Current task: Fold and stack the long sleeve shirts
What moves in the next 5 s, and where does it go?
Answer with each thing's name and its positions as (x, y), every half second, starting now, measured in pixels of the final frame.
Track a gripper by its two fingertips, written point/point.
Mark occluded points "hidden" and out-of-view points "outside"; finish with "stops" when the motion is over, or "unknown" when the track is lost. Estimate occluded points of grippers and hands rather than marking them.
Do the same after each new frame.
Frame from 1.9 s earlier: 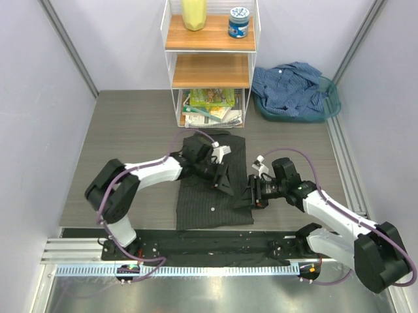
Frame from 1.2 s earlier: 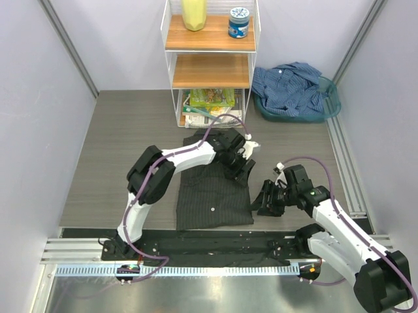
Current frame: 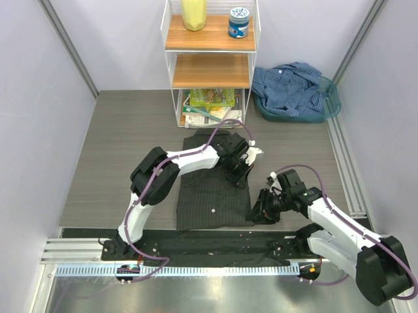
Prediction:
robot's left gripper: (244, 188)/(244, 188) (246, 180)/(246, 180) (231, 175)/(240, 181) (200, 198)/(204, 203) (188, 176)/(195, 177) (184, 175)/(190, 175) (178, 168)/(184, 167) (176, 168)/(181, 167) (175, 171)/(181, 170) (209, 204)/(214, 210) (227, 227)/(235, 232)
robot's right gripper: (246, 219)/(251, 222) (251, 223)/(251, 224) (246, 212)/(257, 216) (227, 203)/(231, 203) (211, 218)/(214, 218) (206, 218)/(208, 218) (192, 226)/(194, 226) (180, 214)/(183, 215) (183, 214)/(189, 214) (229, 175)/(236, 179) (242, 167)/(249, 172)

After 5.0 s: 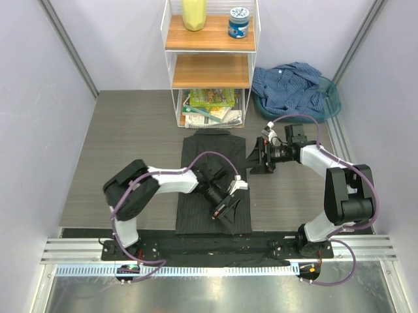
dark pinstriped long sleeve shirt: (214, 183) (214, 182) (213, 181) (211, 179) (211, 179) (211, 179) (211, 179) (212, 185) (215, 192) (216, 189) (216, 193)
robot's left gripper: (227, 227)/(235, 232) (236, 224)/(241, 232) (241, 217)/(247, 222) (217, 190)/(222, 213) (203, 207)/(203, 220) (214, 214)/(211, 229) (210, 217)/(209, 223) (217, 235)/(217, 235) (219, 215)/(219, 215) (213, 187)/(213, 188) (214, 194)/(213, 196)
robot's right gripper: (242, 167)/(249, 172) (247, 164)/(254, 169) (252, 163)/(260, 169) (237, 172)/(246, 174) (214, 193)/(215, 193) (212, 196)/(213, 196) (212, 196)/(212, 197) (209, 184)/(212, 183) (215, 170)/(218, 169) (218, 175)/(220, 174) (219, 181)/(221, 181)

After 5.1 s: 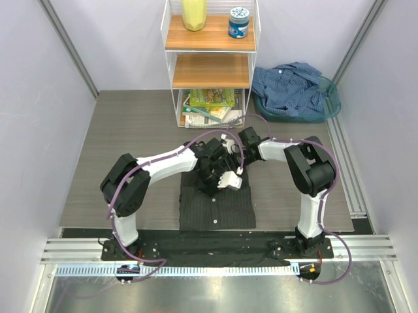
dark pinstriped long sleeve shirt: (216, 194) (215, 210) (215, 210) (215, 207) (214, 202) (214, 197) (215, 195) (216, 193) stops
robot's left gripper: (214, 196)/(213, 197) (212, 196)/(210, 206) (212, 193)/(212, 203) (213, 200)/(213, 200) (212, 183)/(212, 183) (213, 175)/(213, 175) (214, 172)/(214, 172) (215, 167)/(215, 169) (193, 148)/(197, 158) (189, 160)/(194, 167) (192, 165)/(192, 165)
robot's right gripper: (219, 183)/(221, 182) (222, 167)/(226, 166) (218, 167)/(223, 166) (218, 173)/(220, 172) (219, 173)/(220, 172) (218, 173)/(220, 172) (218, 173)/(220, 172) (220, 165)/(224, 164) (237, 155)/(247, 151) (240, 174)/(249, 168) (245, 170)/(245, 170)

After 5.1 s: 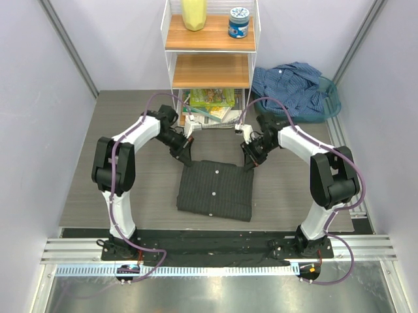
dark pinstriped long sleeve shirt: (216, 190) (217, 184) (218, 179) (218, 179) (218, 180) (217, 181) (218, 180) (220, 178) stops
robot's left gripper: (192, 165)/(192, 165) (192, 162)/(192, 162) (173, 142)/(187, 150) (200, 169)/(210, 177) (211, 192)/(222, 190) (200, 190)/(209, 187) (208, 160)/(218, 156) (194, 159)/(202, 152) (207, 194)/(216, 187) (191, 173)/(200, 170) (158, 155)/(170, 150)
robot's right gripper: (246, 169)/(246, 169) (244, 162)/(244, 162) (240, 148)/(255, 139) (231, 169)/(241, 173) (215, 188)/(224, 196) (228, 188)/(237, 195) (226, 163)/(235, 168) (232, 158)/(240, 163) (223, 183)/(231, 188) (233, 174)/(239, 171) (206, 171)/(209, 167)

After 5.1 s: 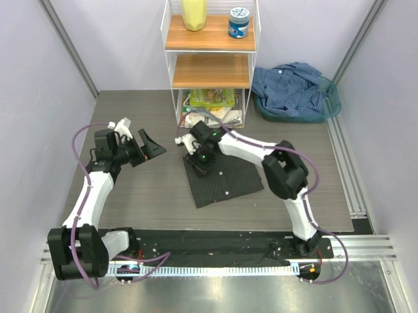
dark pinstriped long sleeve shirt: (222, 177) (228, 181) (236, 192) (239, 197) (238, 196) (237, 196) (200, 185) (135, 162) (119, 149) (132, 160) (144, 169)
robot's left gripper: (151, 156)/(165, 149) (147, 165)/(160, 158) (181, 192)/(190, 187) (198, 192)/(205, 187) (210, 193)/(215, 190) (216, 193)/(218, 192) (184, 172)/(184, 172) (109, 139)/(109, 139) (132, 168)/(132, 168) (169, 166)/(182, 177) (139, 152)/(149, 166)
robot's right gripper: (200, 176)/(203, 172) (242, 219)/(239, 211) (240, 195)/(242, 187) (226, 194)/(230, 188) (227, 193)/(231, 188) (226, 194)/(231, 188) (230, 174)/(240, 166) (240, 172)/(250, 164) (244, 175)/(254, 168) stops

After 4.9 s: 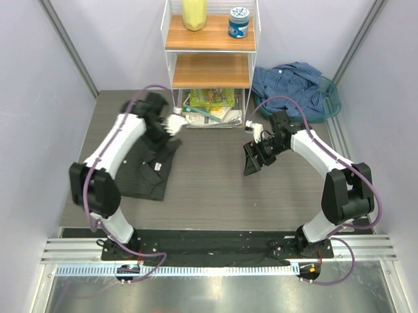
dark pinstriped long sleeve shirt: (143, 168) (175, 179) (211, 192) (220, 195) (179, 178) (148, 156) (134, 144) (134, 139) (132, 125) (127, 110) (127, 110)
robot's left gripper: (155, 150)/(166, 164) (135, 175)/(138, 186) (225, 190)/(231, 203) (205, 178)/(217, 192) (165, 178)/(180, 187) (112, 149)/(125, 158) (109, 150)/(128, 155) (124, 176)/(145, 175) (126, 144)/(145, 143) (124, 128)/(143, 128) (114, 100)/(141, 105)
robot's right gripper: (245, 174)/(255, 168) (247, 175)/(257, 170) (260, 167)/(271, 165) (260, 166)/(272, 163) (264, 165)/(278, 161) (264, 166)/(278, 162) (264, 161)/(279, 156) (262, 162)/(278, 158) (262, 162)/(277, 158) (261, 157)/(276, 154) (269, 132)/(288, 126)

